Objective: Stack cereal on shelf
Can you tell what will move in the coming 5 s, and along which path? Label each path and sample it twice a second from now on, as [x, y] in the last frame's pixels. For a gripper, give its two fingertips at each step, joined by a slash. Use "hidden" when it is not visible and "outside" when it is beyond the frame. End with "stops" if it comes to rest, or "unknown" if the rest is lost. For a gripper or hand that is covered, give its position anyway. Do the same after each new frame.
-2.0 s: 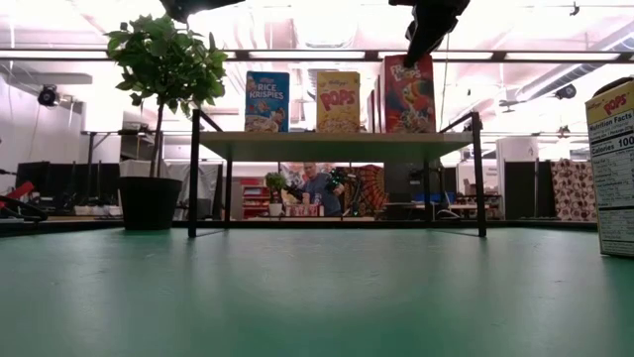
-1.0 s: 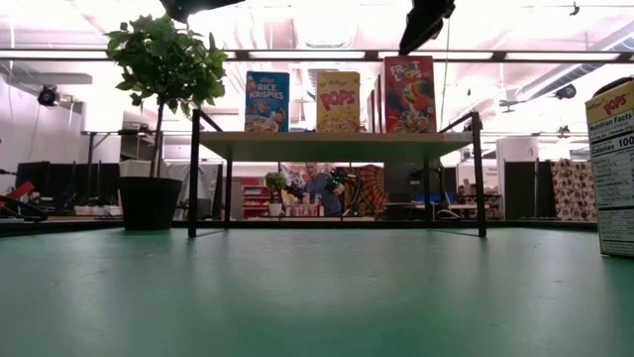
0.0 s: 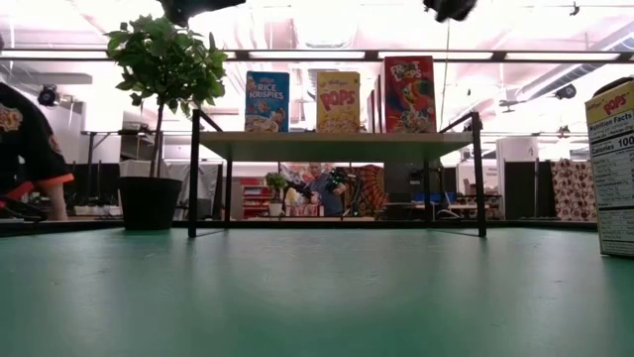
yellow Pops cereal box: [626, 167] [626, 167] [626, 167] [626, 166] [625, 166] [604, 137] [489, 66] [349, 32] [311, 55] [318, 85] [326, 88]
robot's right gripper: [440, 5]/[434, 17] outside/[513, 27] outside outside outside outside [487, 6]/[473, 32] outside [309, 15]/[311, 22] [315, 50]/[317, 54] [315, 52]/[318, 56]

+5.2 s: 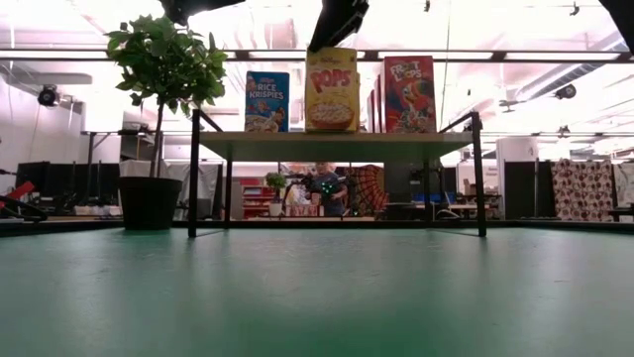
robot's left gripper: outside outside [273, 25]/[275, 16] [290, 75]/[292, 74] [297, 85]/[297, 85] [303, 97]/[303, 97] [310, 97]/[310, 97] [311, 95]/[311, 95] [310, 88]/[310, 88] [299, 79]/[299, 79] [302, 93]/[302, 93]
robot's right gripper: [315, 51]/[318, 56] [317, 25]/[321, 32] [350, 10]/[349, 16] [384, 25]/[384, 25] [392, 45]/[392, 45] [390, 52]/[390, 52] [403, 53]/[402, 53] [404, 51]/[404, 51] [404, 51]/[404, 51] [407, 58]/[407, 58] [401, 55]/[401, 55]

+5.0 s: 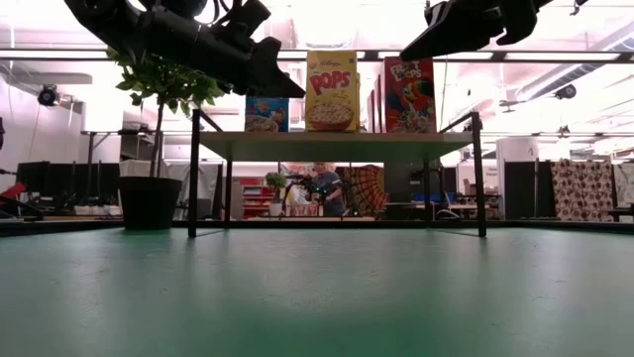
robot's left gripper: [302, 93]/[302, 93] [305, 94]/[305, 94] [307, 91]/[307, 91] [309, 90]/[309, 90] [312, 97]/[312, 97] [313, 93]/[313, 93] [313, 86]/[313, 86] [291, 22]/[291, 22] outside [158, 7]/[158, 7] outside
robot's right gripper: [401, 55]/[401, 55] [401, 55]/[401, 55] [401, 55]/[401, 55] [401, 55]/[401, 55] [401, 55]/[401, 55] [401, 55]/[401, 55] [401, 55]/[401, 55] [401, 55]/[401, 55] [396, 30]/[396, 30] [394, 27]/[394, 27] [393, 24]/[393, 24]

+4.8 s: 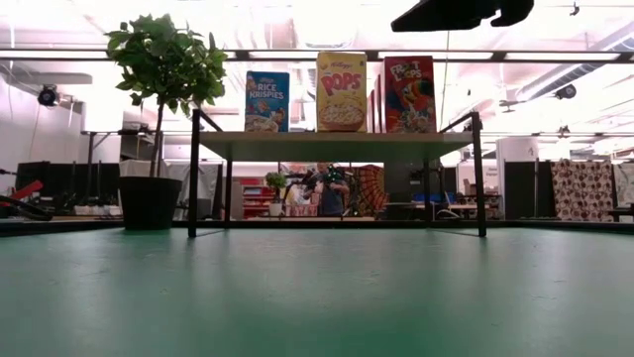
blue Rice Krispies cereal box: hidden hidden hidden hidden hidden hidden hidden [2, 67] [208, 45] [254, 65] [256, 86]
robot's left gripper: outside outside outside outside outside outside outside outside [210, 16]/[197, 6] [253, 45]/[247, 40] [259, 73]/[255, 69]
robot's right gripper: [393, 24]/[393, 24] [390, 18]/[390, 18] [386, 20]/[386, 20] [386, 18]/[386, 18] [386, 20]/[386, 20] [386, 20]/[386, 20] [387, 20]/[387, 20] [387, 21]/[387, 21] [395, 41]/[395, 41] [400, 50]/[400, 50] [401, 51]/[401, 51]

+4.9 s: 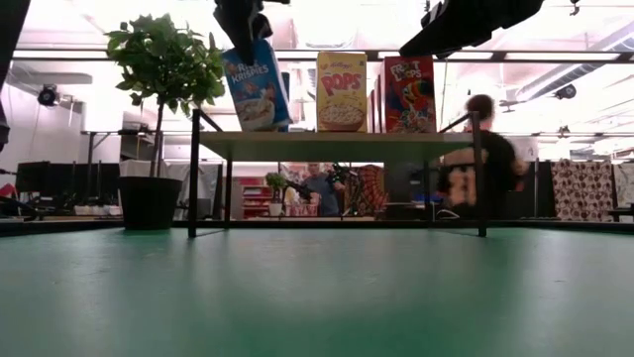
blue Rice Krispies cereal box: [256, 85] [259, 87] [267, 77] [257, 85] [253, 91] stops
robot's left gripper: [257, 70]/[252, 66] [262, 76]/[257, 71] [270, 64]/[265, 59] [262, 70]/[257, 65] [260, 80]/[254, 75] [260, 80]/[255, 75] [264, 80]/[255, 73] [257, 60]/[248, 52] [237, 26]/[229, 16] [215, 69]/[215, 69] [228, 84]/[228, 84]

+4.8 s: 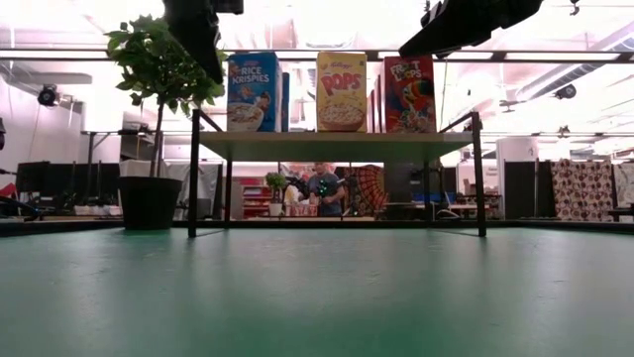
robot's left gripper: [223, 84]/[223, 84] [230, 83]/[230, 83] [236, 81]/[236, 81] [236, 81]/[236, 81] [235, 80]/[235, 80] [237, 62]/[237, 62] [242, 69]/[242, 69] stops

